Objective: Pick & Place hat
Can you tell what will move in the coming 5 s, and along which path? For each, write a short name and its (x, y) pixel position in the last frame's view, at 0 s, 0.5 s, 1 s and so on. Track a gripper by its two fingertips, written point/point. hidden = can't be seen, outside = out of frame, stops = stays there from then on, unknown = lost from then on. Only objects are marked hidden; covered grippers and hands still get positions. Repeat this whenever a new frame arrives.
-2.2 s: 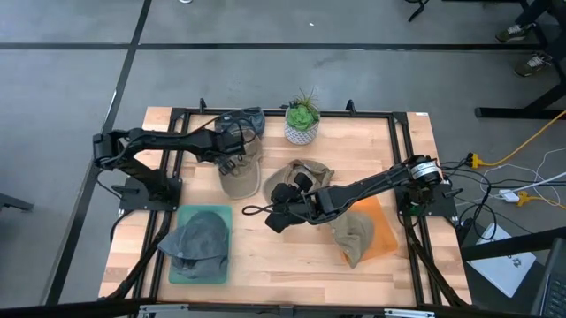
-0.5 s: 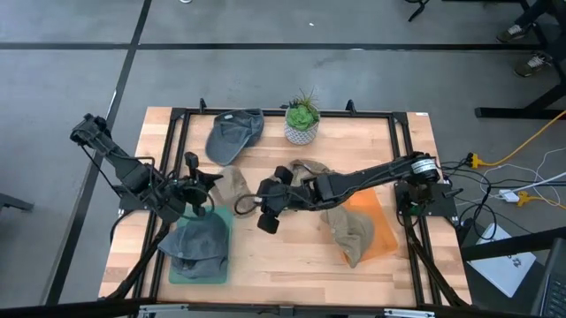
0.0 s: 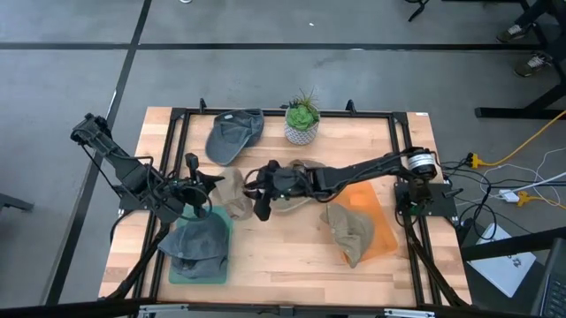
khaki baseball cap: (231, 193) (233, 195) (231, 193) (228, 186) (229, 182) (231, 180) (239, 181) (247, 182) (250, 181) (252, 181) (248, 179)
robot's left gripper: (225, 179)/(225, 179) (226, 181)/(226, 181) (221, 178)/(221, 179) (219, 169)/(219, 169) (222, 172)/(222, 172) (223, 184)/(223, 185) (222, 186)/(223, 193) (219, 166)/(224, 176) (231, 169)/(238, 177) (235, 170)/(244, 178) (238, 175)/(238, 175)
robot's right gripper: (243, 196)/(245, 189) (239, 202)/(241, 192) (243, 204)/(246, 190) (243, 207)/(244, 193) (241, 188)/(245, 178) (249, 160)/(250, 160) (251, 150)/(251, 150) (247, 159)/(248, 158) (247, 161)/(247, 160) (246, 163)/(246, 162) (248, 166)/(249, 165)

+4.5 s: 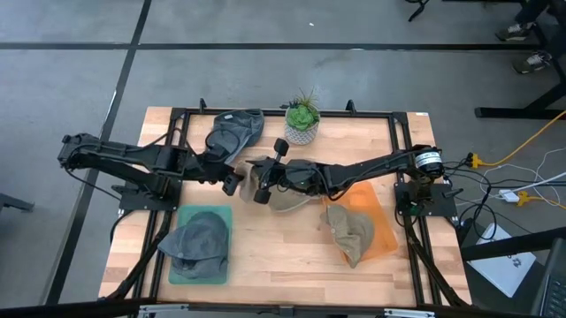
khaki baseball cap: (252, 181) (248, 179) (243, 177) (235, 183) (234, 188) (236, 192) (239, 195) (238, 193) (237, 191) (242, 183) (242, 181)
robot's left gripper: (235, 170)/(244, 178) (238, 175)/(238, 175) (226, 173)/(226, 173) (221, 174)/(221, 174) (226, 177)/(226, 177) (226, 185)/(226, 185) (227, 184)/(227, 184) (223, 184)/(223, 184) (216, 192)/(216, 193) (221, 184)/(223, 190) (238, 175)/(240, 186)
robot's right gripper: (246, 163)/(246, 162) (248, 166)/(249, 165) (253, 181)/(253, 179) (244, 191)/(247, 180) (247, 188)/(250, 177) (249, 181)/(250, 171) (250, 190)/(249, 181) (250, 184)/(250, 183) (248, 174)/(248, 174) (252, 168)/(252, 167) (247, 169)/(247, 169)

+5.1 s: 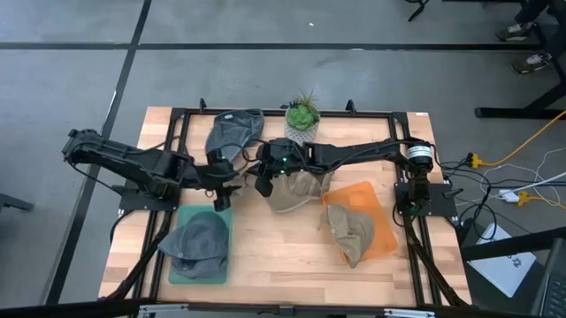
khaki baseball cap: (242, 181) (241, 179) (241, 180) (241, 179) (240, 175) (239, 171) (240, 171) (241, 171) (245, 175) (258, 182) (291, 180)
robot's left gripper: (239, 175)/(241, 186) (237, 168)/(239, 180) (233, 168)/(235, 180) (233, 172)/(234, 177) (229, 165)/(229, 166) (233, 166)/(233, 167) (236, 163)/(237, 164) (240, 166)/(241, 168) (239, 166)/(241, 169) (241, 183)/(242, 187) (239, 187)/(240, 191)
robot's right gripper: (247, 170)/(247, 170) (248, 172)/(248, 172) (246, 175)/(246, 174) (245, 176)/(245, 176) (246, 181)/(247, 177) (238, 174)/(241, 162) (241, 174)/(245, 162) (246, 165)/(251, 157) (249, 167)/(249, 166) (260, 164)/(260, 164) (290, 155)/(290, 155)

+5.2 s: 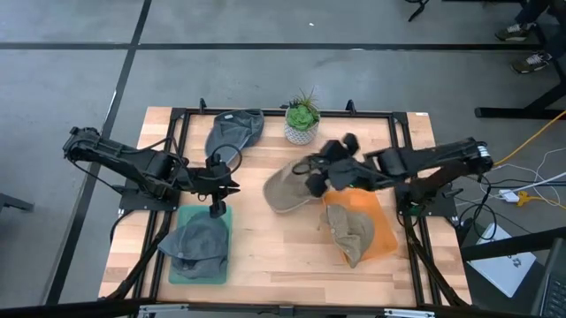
khaki baseball cap: (306, 179) (329, 180) (342, 196) (352, 211) (359, 224) stops
robot's right gripper: (310, 154)/(310, 154) (343, 160)/(343, 160) (359, 184)/(359, 184) (377, 215)/(377, 215) (381, 222)/(381, 222) (361, 229)/(363, 228) (350, 219)/(354, 216) (344, 219)/(352, 210) (356, 226)/(362, 216) (382, 246)/(389, 236) (382, 241)/(389, 233)

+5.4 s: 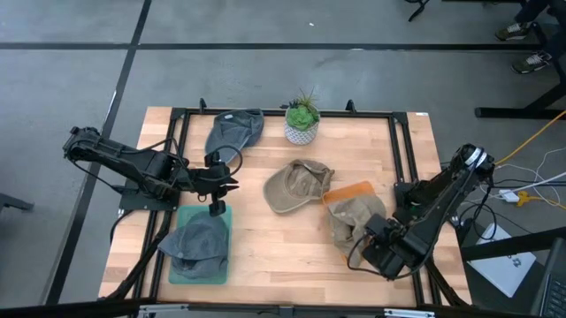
khaki baseball cap: (357, 220) (356, 218) (354, 216) (354, 215) (354, 215) (354, 215) (355, 227) (351, 235) (350, 236) (344, 236) (340, 236)
khaki baseball cap: (352, 234) (352, 233) (353, 233) (353, 233) (353, 233) (353, 233) (353, 243) (350, 251) (350, 251) (343, 253) (341, 253)
orange cutting board: (360, 223) (360, 223) (360, 223) (360, 223) (360, 223) (360, 223) (359, 231) (356, 237) (356, 238) (352, 238) (350, 238)
robot's right gripper: (373, 239)/(379, 231) (370, 227)/(377, 219) (373, 223)/(373, 223) (374, 220)/(374, 220) (358, 185)/(358, 185) (368, 179)/(368, 179) (369, 206)/(369, 206) (365, 222)/(365, 222) (359, 246)/(360, 246) (353, 243)/(353, 243) (350, 235)/(350, 235)

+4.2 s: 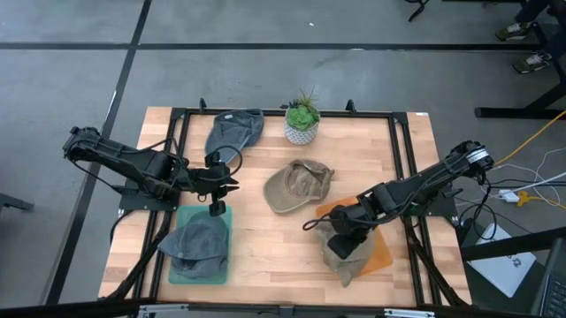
khaki baseball cap: (346, 237) (343, 236) (339, 236) (338, 236) (340, 238) (344, 241) (344, 241) (342, 244) stops
robot's right gripper: (344, 250)/(344, 249) (356, 242)/(356, 242) (350, 233)/(350, 233) (320, 229)/(321, 229) (340, 253)/(340, 252) (331, 260)/(331, 260) (336, 240)/(337, 240) (351, 245)/(351, 245) (335, 255)/(335, 254) (332, 251)/(332, 250) (306, 216)/(306, 215)

